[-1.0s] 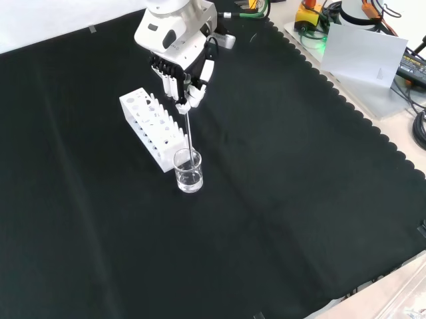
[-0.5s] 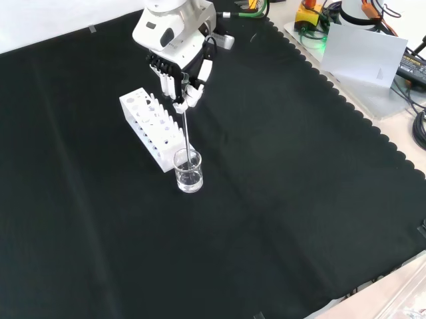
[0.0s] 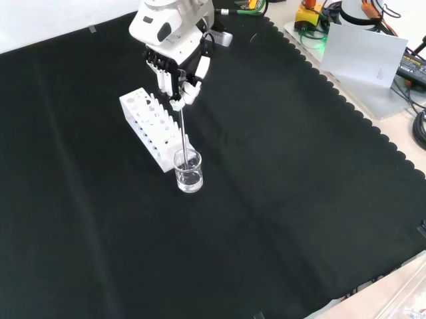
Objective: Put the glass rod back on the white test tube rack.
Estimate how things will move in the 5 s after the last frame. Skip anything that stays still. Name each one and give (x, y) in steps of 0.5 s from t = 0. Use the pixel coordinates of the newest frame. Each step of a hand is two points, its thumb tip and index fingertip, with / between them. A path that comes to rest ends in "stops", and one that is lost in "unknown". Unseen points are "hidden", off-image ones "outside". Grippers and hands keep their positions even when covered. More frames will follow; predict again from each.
glass rod: (184, 132) (174, 120) (165, 108) (155, 95) (140, 81) (128, 69) (124, 63) (123, 60) (123, 56) (123, 58) (124, 62)
white five-fingered robot hand: (186, 100)/(178, 107) (177, 87)/(168, 93) (168, 74)/(159, 80) (157, 61)/(148, 66) (141, 47)/(132, 51) (129, 36)/(119, 39) (124, 30)/(114, 33) (123, 27)/(113, 30) (122, 24)/(112, 27) (122, 25)/(112, 28) (123, 29)/(113, 32)

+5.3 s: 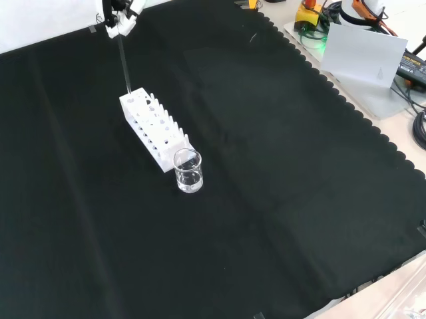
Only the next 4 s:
glass rod: (124, 65) (126, 77) (128, 86) (130, 89) stops
white five-fingered robot hand: (124, 32)/(113, 35) (126, 47)/(116, 50) (127, 58)/(118, 61) (128, 61)/(119, 64) (129, 62)/(119, 65) (131, 61)/(115, 65) (132, 54)/(109, 61) (132, 43)/(109, 49) (134, 35)/(111, 39)

